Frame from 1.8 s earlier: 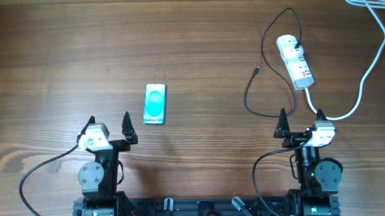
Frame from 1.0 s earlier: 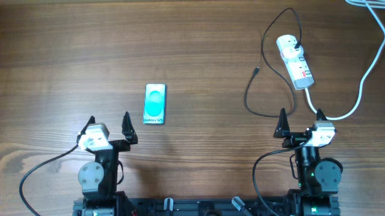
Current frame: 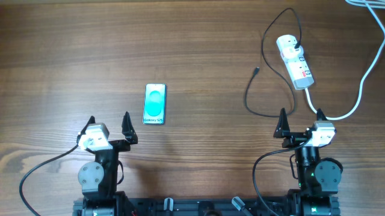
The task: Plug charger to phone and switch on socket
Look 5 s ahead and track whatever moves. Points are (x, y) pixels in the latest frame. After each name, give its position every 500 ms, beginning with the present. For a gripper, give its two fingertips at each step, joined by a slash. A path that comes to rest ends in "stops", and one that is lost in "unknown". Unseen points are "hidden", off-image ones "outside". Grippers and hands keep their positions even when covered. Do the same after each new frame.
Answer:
robot's left gripper: (95, 117)/(126, 113) (95, 117)/(126, 113) (95, 117)/(126, 113) (95, 117)/(126, 113) (95, 114)/(128, 112) (82, 93)/(118, 89) (113, 98)/(144, 96) (131, 102)/(160, 101) (144, 101)/(171, 102) (145, 103)/(171, 105) (142, 97)/(169, 99)

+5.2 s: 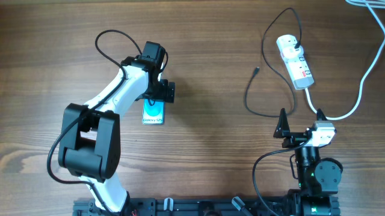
blue Galaxy S25 phone: (153, 104) (153, 104) (153, 104) (153, 104) (153, 104) (153, 106) (156, 105) (161, 103) (170, 101) (192, 100) (199, 99)
robot's left gripper: (142, 96)/(169, 98) (141, 104)/(168, 105) (142, 102)/(168, 102) (145, 103)/(164, 103) (141, 106)/(167, 106) (146, 108)/(162, 107) (146, 111)/(162, 110) (146, 108)/(163, 107) (164, 105)/(179, 99) (188, 107)/(200, 96) (198, 106)/(207, 92)

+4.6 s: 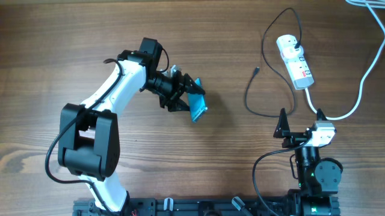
blue Galaxy S25 phone: (196, 100) (200, 98) (203, 97) (203, 96) (204, 92) (199, 83) (195, 78) (197, 77) (201, 78) (205, 78) (209, 79)
robot's left gripper: (192, 107)/(203, 95) (198, 105)/(207, 91) (199, 104)/(208, 90) (199, 103)/(208, 89) (200, 99)/(208, 85) (195, 90)/(205, 76) (193, 85)/(201, 70) (197, 87)/(205, 72) (198, 87)/(206, 72) (206, 88)/(214, 73) (208, 89)/(216, 74)
robot's right gripper: (283, 109)/(317, 110) (283, 109)/(317, 110) (284, 107)/(304, 112) (276, 106)/(297, 104) (264, 83)/(287, 88) (236, 96)/(255, 99) (206, 87)/(227, 85) (197, 81)/(212, 81) (201, 80)/(215, 83) (203, 81)/(212, 83) (208, 82)/(210, 83)

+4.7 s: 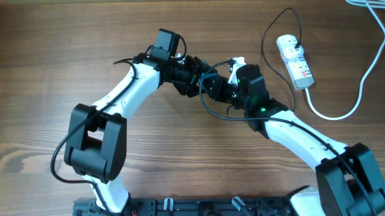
blue Galaxy S25 phone: (206, 78) (211, 79) (215, 81) (217, 82) (209, 82) (201, 82) (195, 82) (192, 80) (188, 77) (186, 78) (184, 80)
robot's left gripper: (207, 89)/(216, 74) (208, 89)/(216, 74) (209, 94)/(221, 71) (158, 92)/(171, 67) (156, 93)/(171, 68) (187, 90)/(195, 73) (191, 82)/(194, 74) (192, 75)/(193, 74) (187, 75)/(187, 74) (180, 74)/(181, 73) (187, 78)/(187, 77)
robot's right gripper: (205, 81)/(211, 83) (210, 82)/(210, 82) (209, 82)/(210, 83) (214, 78)/(215, 79) (194, 83)/(194, 84) (193, 80)/(193, 81) (191, 79)/(191, 81) (193, 77)/(193, 78) (193, 75)/(195, 90) (204, 74)/(221, 87) (244, 71)/(267, 83)

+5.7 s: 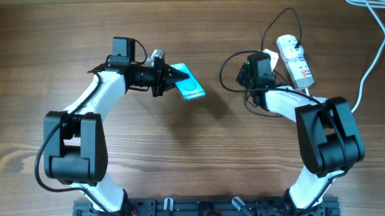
blue Galaxy S25 phone: (187, 82) (181, 79) (173, 76) (173, 76) (173, 76) (173, 76) (172, 71) (175, 62) (184, 60) stops
black charger cable: (274, 70) (273, 72) (273, 74) (273, 74) (273, 74) (271, 74) (263, 80) (253, 82) (248, 80) (246, 79) (246, 77)
robot's left gripper: (188, 78)/(188, 78) (186, 78)/(186, 77) (174, 73)/(174, 72) (174, 73)/(174, 73) (174, 73)/(174, 73) (174, 73)/(174, 73) (174, 66)/(174, 66) (176, 53)/(176, 53) (190, 54)/(190, 54) stops
robot's right gripper: (245, 70)/(263, 76) (250, 76)/(251, 76) (241, 91)/(249, 92) (243, 91)/(249, 92) (228, 89)/(249, 90) (241, 90)/(242, 90) (231, 102)/(231, 102) (214, 111)/(214, 111) (201, 106)/(201, 106) (200, 99)/(200, 99) (199, 97)/(200, 97)

